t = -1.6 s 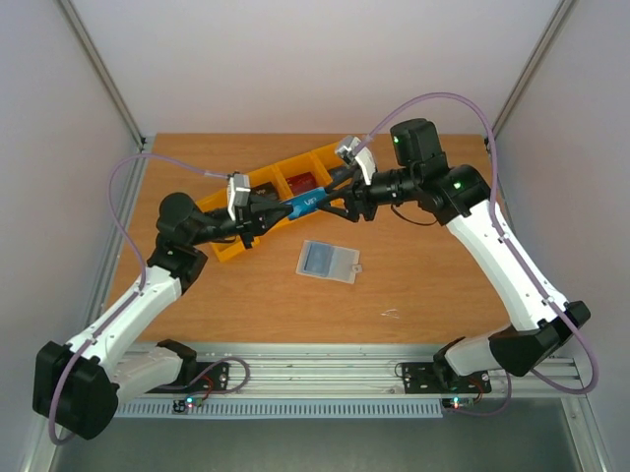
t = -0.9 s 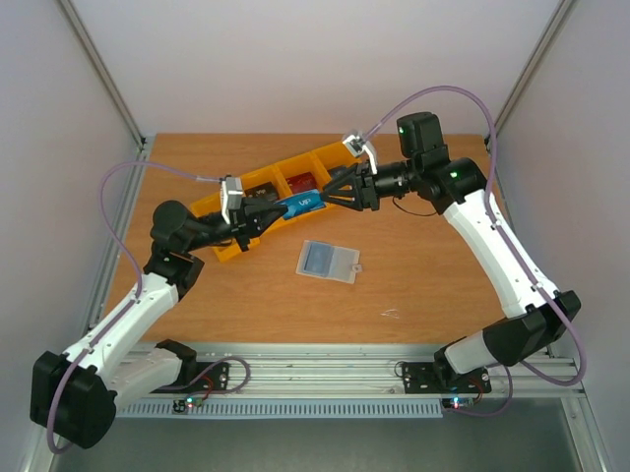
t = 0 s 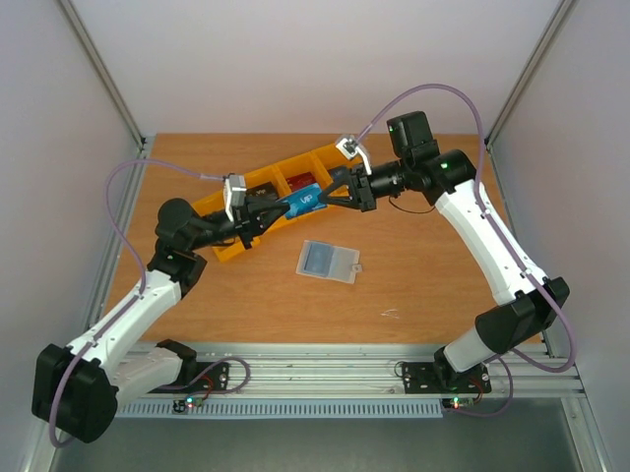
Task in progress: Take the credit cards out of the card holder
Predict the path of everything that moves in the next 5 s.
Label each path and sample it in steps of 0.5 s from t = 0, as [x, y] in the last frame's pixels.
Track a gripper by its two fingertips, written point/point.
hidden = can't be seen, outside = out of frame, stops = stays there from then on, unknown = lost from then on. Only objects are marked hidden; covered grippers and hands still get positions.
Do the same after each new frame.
blue VIP card: [303, 201] [330, 172] [346, 157] [341, 163] [338, 169] [338, 170] stops
robot's left gripper: [288, 202]/[288, 202] [265, 187]/[285, 200] [247, 193]/[272, 200] [247, 196]/[271, 202] [248, 196]/[272, 202] [249, 196]/[273, 202] [248, 198]/[272, 204] [254, 197]/[277, 206] [266, 214]/[286, 224] [277, 245]/[295, 250] [282, 256]/[299, 259]
robot's right gripper: [319, 199]/[319, 199] [341, 150]/[341, 150] [350, 155]/[350, 155] [344, 160]/[344, 160] [338, 169]/[338, 169] [336, 167]/[338, 166] [334, 167]/[345, 159] [330, 138]/[344, 126] [325, 231]/[339, 223] [316, 262]/[328, 259] [311, 258]/[318, 257]

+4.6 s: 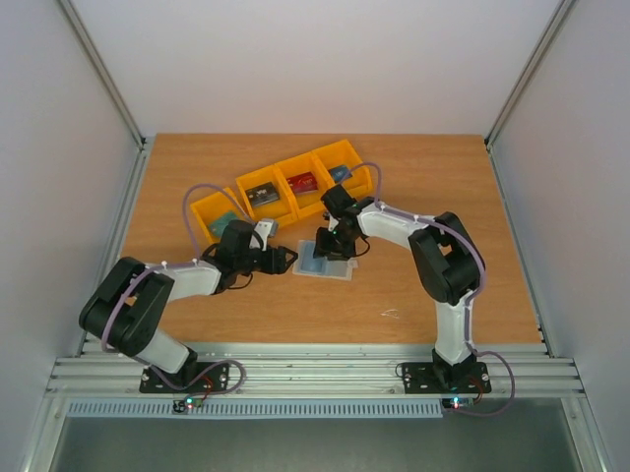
card holder with clear sleeves: [324, 260] [317, 258] [311, 256] [304, 255] [318, 243] [329, 238] [325, 217] [318, 207] [312, 204] [298, 204] [298, 199]
blue VIP card: [312, 258] [306, 257] [300, 256] [293, 255] [306, 243] [316, 241] [309, 221] [301, 213] [300, 212] hidden hidden
robot's left gripper: [279, 250]/[297, 255] [284, 255]/[298, 258] [285, 255]/[295, 257] [295, 252]/[302, 255] [295, 238]/[307, 247] [282, 239]/[298, 248] [290, 227]/[302, 239] [295, 205]/[302, 214] [299, 210]/[300, 210] [272, 210]/[273, 212] [281, 194]/[282, 195]
robot's right gripper: [313, 260]/[324, 258] [305, 257]/[311, 256] [299, 255]/[304, 255] [296, 252]/[296, 252] [317, 239]/[317, 239] [324, 235]/[324, 235] [323, 215]/[323, 215] [317, 208]/[317, 208] [324, 201]/[326, 197] [319, 205]/[324, 198] [306, 204]/[309, 197]

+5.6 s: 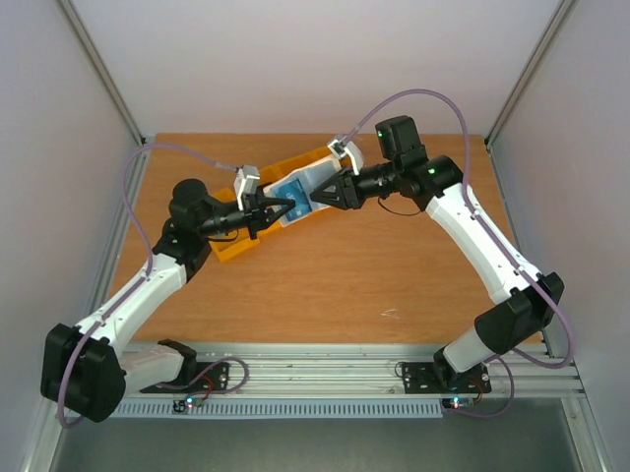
blue VIP card: [292, 200] [293, 200] [294, 200] [298, 201] [303, 201] stops
robot's right gripper: [311, 200]/[313, 192] [305, 202]/[305, 199] [305, 203]/[305, 203] [313, 201]/[313, 201] [316, 200]/[316, 200] [319, 198]/[319, 198] [324, 199]/[324, 199] [327, 201]/[327, 194] [320, 202]/[320, 199] [320, 195]/[321, 190] [323, 202]/[324, 193]

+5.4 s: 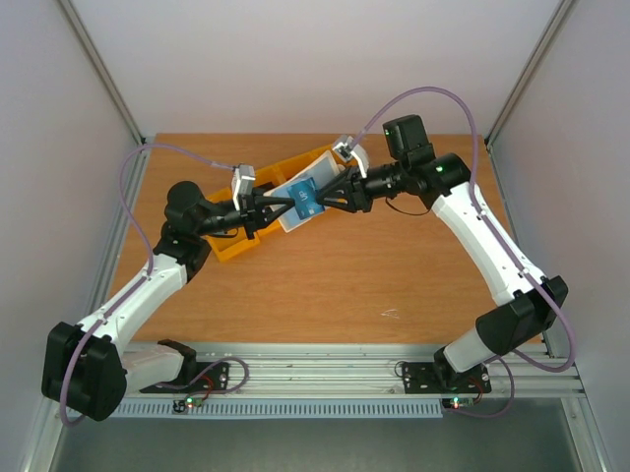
card holder with clear sleeves: [305, 192] [306, 193] [305, 192] [305, 192] [306, 195] [310, 203] [331, 244] [341, 270] stops
blue VIP card: [305, 198] [305, 198] [304, 197] [303, 197] [307, 197] [334, 189] [362, 188] [362, 194] [354, 164] [334, 134] [314, 141]
robot's left gripper: [293, 198]/[293, 199] [293, 199]/[293, 200] [293, 199]/[293, 200] [291, 197]/[291, 199] [292, 198]/[293, 201] [292, 205]/[293, 206] [325, 253]/[326, 254] [321, 249]/[334, 261] [312, 204]/[326, 236] [298, 146]/[312, 175] [301, 150]/[307, 161]
robot's right gripper: [318, 203]/[319, 193] [319, 198]/[320, 192] [316, 197]/[317, 192] [311, 198]/[311, 198] [316, 198]/[316, 198] [345, 189]/[345, 189] [369, 194]/[369, 194] [370, 208]/[370, 208] [362, 179]/[362, 179] [340, 134]/[340, 134] [319, 153]/[319, 153]

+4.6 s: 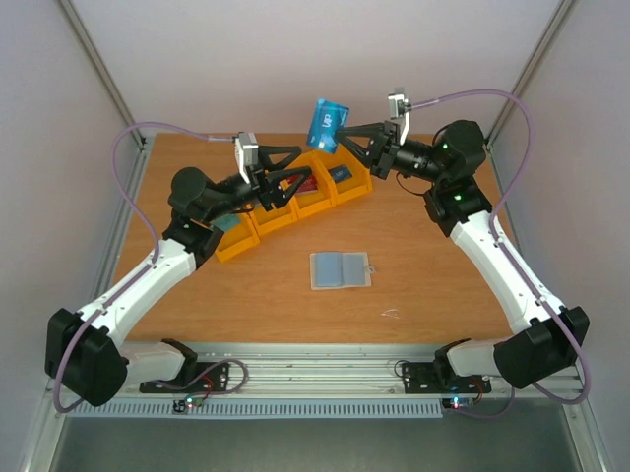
blue VIP card: [327, 126] [309, 146] [308, 178] [311, 192] [321, 184] [341, 152] [349, 147] [340, 165] [338, 169] [339, 172] [341, 175]
robot's left gripper: [299, 147]/[310, 167] [304, 155]/[304, 156] [300, 184]/[300, 184] [302, 205]/[302, 205] [302, 205]/[302, 205] [264, 186]/[292, 209] [239, 202]/[272, 216] stops
robot's right gripper: [335, 136]/[335, 136] [317, 155]/[317, 155] [333, 175]/[337, 147] [328, 208]/[328, 188] [326, 197]/[326, 197] [354, 153]/[354, 153] [355, 143]/[355, 143] [345, 164]/[345, 164] [341, 171]/[342, 171] [334, 171]/[346, 169] [331, 151]/[356, 141]

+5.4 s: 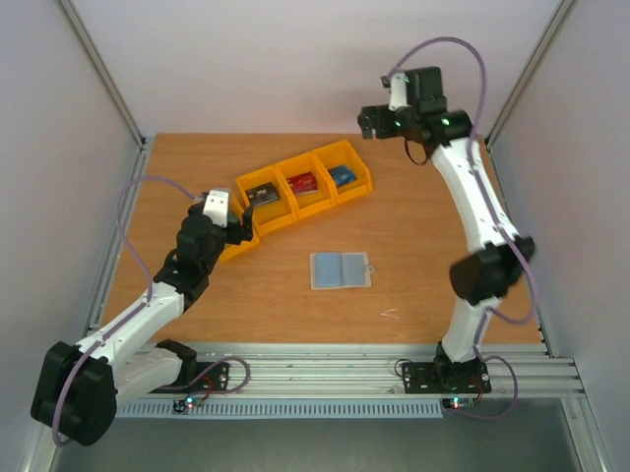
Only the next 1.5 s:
robot's left gripper: [212, 198]/[250, 205] [148, 218]/[186, 209] [153, 227]/[188, 214] [172, 222]/[206, 217]
robot's right gripper: [360, 127]/[393, 107] [422, 201]/[460, 191] [415, 232]/[450, 224] [407, 222]/[439, 211]

